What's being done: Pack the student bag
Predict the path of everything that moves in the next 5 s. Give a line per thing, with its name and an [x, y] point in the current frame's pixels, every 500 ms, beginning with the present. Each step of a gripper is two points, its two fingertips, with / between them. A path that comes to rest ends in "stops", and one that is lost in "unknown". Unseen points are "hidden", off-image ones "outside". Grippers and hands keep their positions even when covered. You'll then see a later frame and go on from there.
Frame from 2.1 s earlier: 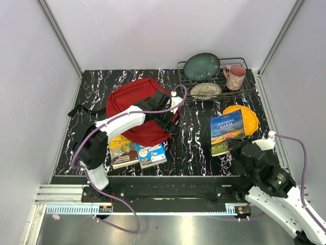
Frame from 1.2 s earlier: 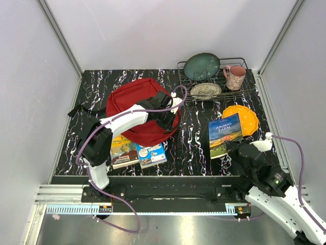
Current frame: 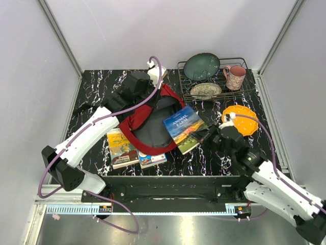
Animal Farm book: [185, 129] [169, 128] [159, 121] [151, 111] [147, 108] [145, 110] [145, 110] [145, 109] [145, 110] hidden hidden
left gripper: [153, 106]/[156, 105] [151, 108]/[153, 106] [151, 107]/[153, 105] [151, 105]/[154, 104] [150, 103]/[153, 102] [147, 103]/[149, 101] [145, 103]/[148, 102] [145, 104]/[147, 102] [147, 117]/[148, 106] [149, 137]/[148, 115] [148, 150]/[145, 129]
right gripper: [190, 133]/[192, 136] [174, 132]/[176, 135] [166, 123]/[168, 127] [160, 113]/[162, 116] [155, 108]/[157, 112] [159, 108]/[157, 116] [164, 110]/[157, 121] [167, 109]/[156, 121] [178, 120]/[162, 134] [185, 134]/[169, 150] [181, 135]/[167, 153]

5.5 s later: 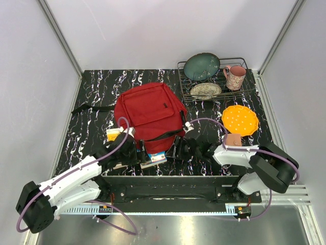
red backpack: [151, 117] [151, 117] [150, 115] [153, 115] [156, 114] [157, 113] [157, 113] [157, 113] [156, 113] [155, 113] [155, 116]
bright blue paperback: [150, 151] [152, 150] [152, 149] [158, 150] [164, 150] [166, 151] [166, 151] [161, 152] [153, 156] [143, 157] [138, 140]
left gripper: [147, 163]/[143, 142] [150, 162]/[147, 141] [149, 162]/[146, 143] [154, 163]/[153, 144] [160, 164]/[160, 145] [162, 163]/[162, 144] [160, 161]/[160, 143] [154, 159]/[152, 150] [145, 157]/[144, 153] [137, 156]/[136, 152] [125, 145]/[126, 142]
right gripper: [177, 137]/[166, 156] [172, 135]/[166, 155] [176, 136]/[170, 155] [179, 137]/[173, 155] [181, 138]/[175, 156] [182, 139]/[177, 157] [183, 139]/[178, 158] [182, 137]/[175, 156] [180, 134]/[168, 153] [182, 131]/[168, 149] [185, 128]/[170, 145]

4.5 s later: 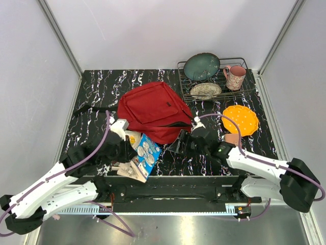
bright blue paperback: [142, 157] [137, 139] [148, 125] [144, 123] [140, 123] [148, 128] [155, 136] [157, 141] [156, 141] [155, 136] [153, 131]
left gripper: [137, 156]/[135, 152] [124, 144]/[126, 142] [137, 133]/[139, 130] [141, 130]/[143, 127] [143, 128]/[144, 125] [146, 132]/[148, 129] [146, 143]/[148, 140] [145, 149]/[147, 146] [145, 149]/[147, 146] [144, 149]/[150, 141] [142, 141]/[151, 129]
right gripper: [182, 131]/[168, 149] [185, 128]/[170, 145] [177, 118]/[158, 134] [154, 123]/[152, 130] [147, 125]/[150, 128] [155, 129]/[157, 132] [160, 137]/[166, 141] [160, 140]/[170, 146] [158, 141]/[166, 146] [157, 138]/[161, 141] [156, 134]/[158, 136]

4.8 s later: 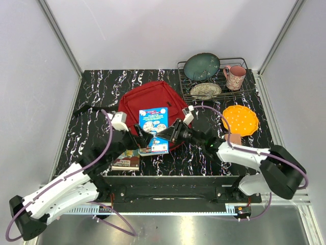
bright blue paperback: [154, 131] [152, 130] [149, 129] [150, 129] [145, 120] [143, 117] [143, 118] [145, 118] [189, 117] [224, 125] [235, 128]
left gripper: [144, 148]/[153, 135] [141, 133]/[149, 122] [147, 123]/[151, 120] [147, 121]/[151, 118] [140, 112]/[143, 109] [137, 110]/[140, 107] [137, 111]/[140, 108] [135, 115]/[142, 106] [141, 122]/[151, 111] [168, 139]/[177, 122] [178, 144]/[187, 127]
right gripper: [156, 134]/[159, 136] [155, 134]/[157, 136] [152, 134]/[155, 136] [155, 134]/[158, 137] [162, 133]/[169, 139] [157, 128]/[166, 136] [152, 125]/[163, 134] [153, 125]/[159, 130] [190, 126]/[193, 130] [222, 133]/[223, 137] [232, 136]/[232, 141]

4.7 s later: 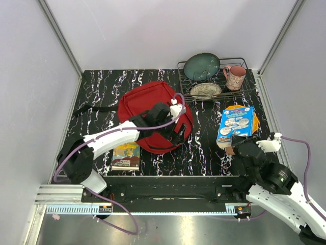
red backpack: [155, 117] [155, 117] [155, 117] [155, 117] [155, 117] [155, 117] [154, 118] [155, 121] [155, 123] stops
bright blue paperback: [235, 127] [235, 129] [234, 130] [234, 131] [232, 131] [219, 129] [186, 128] [168, 127] [161, 122] hidden hidden
left gripper: [177, 144]/[186, 126] [179, 143]/[187, 127] [180, 143]/[188, 129] [182, 144]/[189, 132] [178, 140]/[182, 136] [167, 125]/[170, 123] [153, 115]/[156, 113] [152, 116]/[155, 114] [151, 117]/[153, 115] [155, 117]/[158, 115] [155, 118]/[158, 116]
right gripper: [232, 135]/[232, 140] [232, 137]/[232, 141] [231, 138]/[232, 142] [231, 139]/[232, 143] [230, 139]/[231, 144] [219, 138]/[220, 142] [190, 135]/[192, 138] [171, 132]/[174, 134] [164, 125]/[166, 128] [161, 121]/[163, 124] [162, 120]/[160, 126]

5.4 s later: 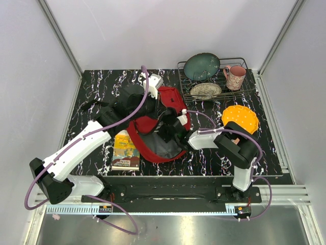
red backpack: [156, 124] [156, 124] [158, 125] [158, 125] [158, 125] [158, 124] [160, 122] [161, 121] stops
left gripper: [155, 117]/[158, 115] [154, 118]/[156, 116] [154, 126]/[154, 104] [126, 128]/[126, 111] [111, 134]/[118, 126] [109, 139]/[119, 131] [112, 142]/[122, 134] [115, 145]/[125, 137] [116, 148]/[127, 141] [117, 153]/[127, 145] [118, 154]/[128, 146]
right gripper: [164, 120]/[156, 131] [172, 119]/[162, 136] [190, 128]/[200, 142] [163, 126]/[164, 141] [144, 127]/[136, 150] [140, 128]/[137, 151] [143, 128]/[137, 152] [146, 129]/[138, 152] [143, 133]/[136, 156] [141, 133]/[134, 155] [139, 131]/[134, 152]

